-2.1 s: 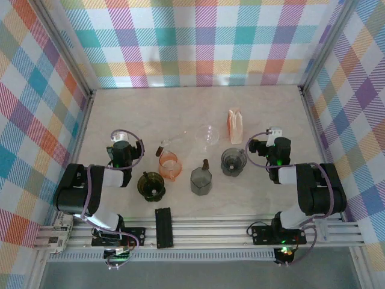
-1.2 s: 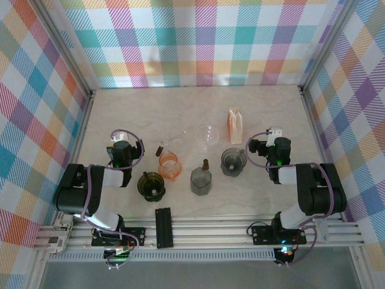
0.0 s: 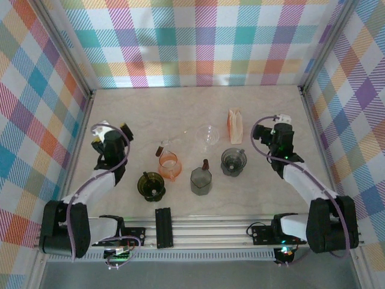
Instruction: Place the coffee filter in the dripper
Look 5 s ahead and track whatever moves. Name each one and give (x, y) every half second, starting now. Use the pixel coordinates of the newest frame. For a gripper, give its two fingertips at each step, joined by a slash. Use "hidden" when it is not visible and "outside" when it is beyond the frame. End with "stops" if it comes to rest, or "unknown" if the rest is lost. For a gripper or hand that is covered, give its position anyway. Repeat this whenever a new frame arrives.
gray dripper: (233, 162) (233, 162) (233, 162) (233, 162) (233, 162) (234, 162) (234, 163) (217, 162) (199, 169) (194, 174) (195, 174)
robot's left gripper: (101, 138)/(121, 127) (102, 151)/(115, 132) (137, 161)/(152, 149) (143, 169)/(158, 159) (150, 174)/(168, 166) (148, 171)/(166, 164) (146, 172)/(164, 164) (144, 174)/(162, 166) (139, 174)/(158, 166) stops
robot's right gripper: (260, 125)/(282, 130) (251, 135)/(268, 145) (213, 164)/(231, 162) (193, 180)/(210, 173) (202, 175)/(219, 171) (242, 159)/(255, 164) (244, 163)/(245, 163) (233, 155)/(234, 155) (204, 168)/(205, 167) (204, 170)/(205, 170) (197, 171)/(212, 168)

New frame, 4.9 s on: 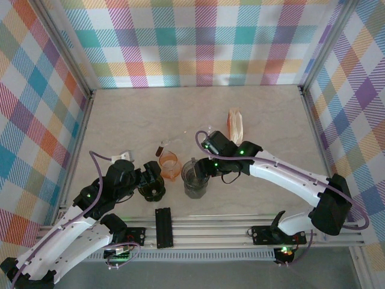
white paper coffee filter: (235, 126) (235, 126) (235, 126) (235, 126) (235, 126) (235, 126) (235, 128) (233, 134) (222, 151) (208, 171) (203, 169)
robot's left gripper: (139, 174)/(157, 166) (144, 173)/(162, 165) (146, 169)/(162, 162) (146, 169)/(163, 163) (144, 168)/(163, 162) (144, 168)/(162, 162) (143, 168)/(162, 162) (143, 168)/(162, 162) (145, 170)/(164, 163) (148, 172)/(166, 165) (149, 172)/(167, 166)
robot's right gripper: (198, 172)/(211, 169) (212, 151)/(229, 149) (234, 129)/(244, 130) (228, 123)/(234, 123) (226, 123)/(231, 123) (229, 122)/(232, 122) (230, 123)/(230, 123) (230, 129)/(231, 129) (229, 148)/(230, 148) (213, 171)/(214, 171) (203, 166)/(203, 166)

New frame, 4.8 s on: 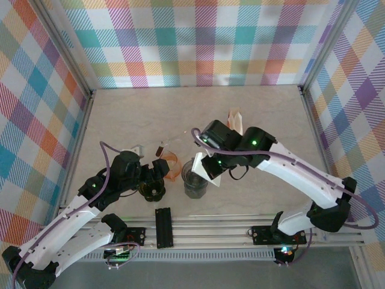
white paper coffee filter: (205, 169) (200, 169) (197, 171) (196, 171) stops
robot's left gripper: (149, 172)/(167, 166) (150, 173)/(168, 167) (151, 172)/(169, 166) (152, 171)/(169, 165) (174, 166)/(186, 165) (174, 168)/(182, 168) (173, 170)/(181, 170) (173, 170)/(181, 170) stops
robot's right gripper: (207, 167)/(207, 167) (197, 170)/(198, 169) (194, 174)/(195, 173) (190, 174)/(198, 169) (202, 169)/(213, 163) (205, 168)/(216, 163) (206, 170)/(216, 165) (198, 169)/(214, 161) (196, 174)/(210, 166) stops

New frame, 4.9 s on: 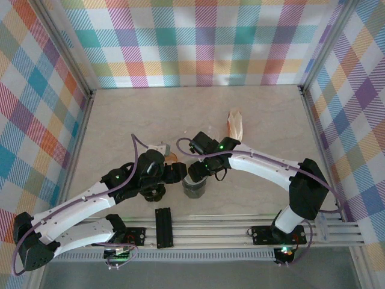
robot's left gripper: (173, 170)/(185, 169) (176, 170)/(181, 170) (177, 171)/(182, 170) (177, 171)/(182, 171) (178, 172)/(183, 171) (178, 172)/(183, 171) (175, 170)/(185, 169) (154, 161)/(165, 157) (155, 162)/(163, 160) (156, 160)/(161, 159) (155, 160)/(156, 160)
robot's right gripper: (195, 176)/(209, 168) (195, 175)/(210, 168) (194, 173)/(208, 165) (195, 175)/(210, 168) (198, 167)/(214, 160) (203, 168)/(219, 161) (205, 162)/(223, 155) (216, 163)/(234, 158) (222, 170)/(240, 165) (226, 175)/(244, 171) (228, 175)/(246, 172)

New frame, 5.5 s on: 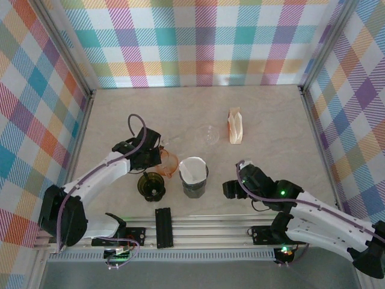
gray glass pitcher with wooden handle: (194, 183) (194, 183) (188, 178) (182, 172) (175, 166) (172, 162) (168, 157) (165, 155) stops
gray dripper: (194, 174) (194, 174) (187, 168) (180, 162) (172, 155) (168, 150) (163, 145) stops
white paper coffee filter: (193, 170) (193, 170) (187, 165) (179, 157) (172, 151) (167, 146) (162, 141) stops
orange glass pitcher: (167, 163) (162, 158) (155, 159) (147, 162) (141, 165) (144, 169) (148, 173) (157, 177) (175, 180) (193, 184) (199, 185)
clear glass pitcher with wooden handle: (174, 143) (174, 143) (173, 143) (173, 142) (173, 142) (172, 138) (172, 135) stops
robot's left gripper: (152, 160)/(152, 160) (147, 155)/(147, 155) (139, 157)/(139, 156) (132, 160)/(132, 159) (122, 164)/(122, 164) (118, 168)/(118, 168) (122, 171)/(122, 171) (148, 173)/(148, 173) (185, 175)/(185, 175) (191, 177)/(191, 177) (189, 178)/(189, 178)
robot's right gripper: (226, 186)/(242, 182) (210, 198)/(221, 194) (202, 198)/(211, 194) (191, 189)/(199, 186) (179, 177)/(186, 174) (168, 168)/(176, 165) (171, 169)/(180, 166) (193, 175)/(205, 171) (225, 177)/(241, 175) (229, 181)/(245, 179) (229, 181)/(246, 180)

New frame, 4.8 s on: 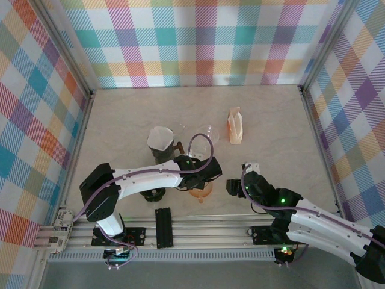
dark green dripper: (151, 186) (151, 186) (151, 186) (151, 186) (151, 186) (153, 185) (160, 183) (183, 176) (198, 173) stops
robot's left gripper: (190, 177)/(191, 177) (187, 177)/(190, 178) (182, 172)/(193, 173) (147, 186)/(159, 182) (135, 194)/(143, 188) (142, 189)/(143, 189) (146, 185)/(147, 184) (173, 176)/(174, 176) (186, 173)/(187, 172) stops

